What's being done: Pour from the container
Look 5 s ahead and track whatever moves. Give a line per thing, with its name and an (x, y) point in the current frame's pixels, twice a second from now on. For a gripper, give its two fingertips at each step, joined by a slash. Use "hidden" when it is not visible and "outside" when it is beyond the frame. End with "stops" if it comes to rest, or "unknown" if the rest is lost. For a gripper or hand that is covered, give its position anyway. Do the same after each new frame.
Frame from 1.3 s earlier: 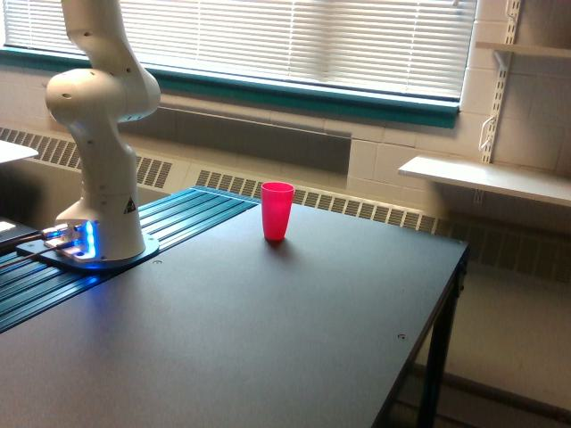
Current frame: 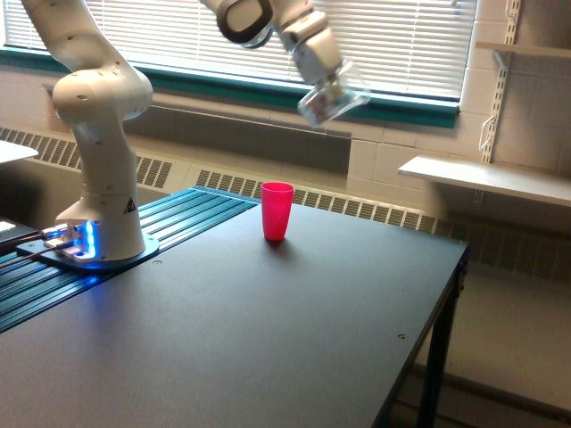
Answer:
clear plastic cup: (334, 97) (296, 124) (273, 129) (258, 137) (249, 148) (249, 163) (256, 163) (254, 162) (252, 161) (247, 161) (246, 159)
small colorful beads: (317, 109) (281, 133) (260, 139) (247, 146) (238, 153) (237, 166) (248, 167) (244, 166) (241, 166) (236, 166) (235, 165)
gripper: (334, 101)/(333, 101) (296, 131)/(295, 131) (273, 132)/(272, 132) (256, 137)/(255, 136) (249, 150)/(248, 149) (249, 164)/(248, 163) (256, 165)/(255, 163) (261, 162)/(260, 160) (255, 162)/(254, 161) (247, 163)/(246, 162) (247, 161)/(246, 160)

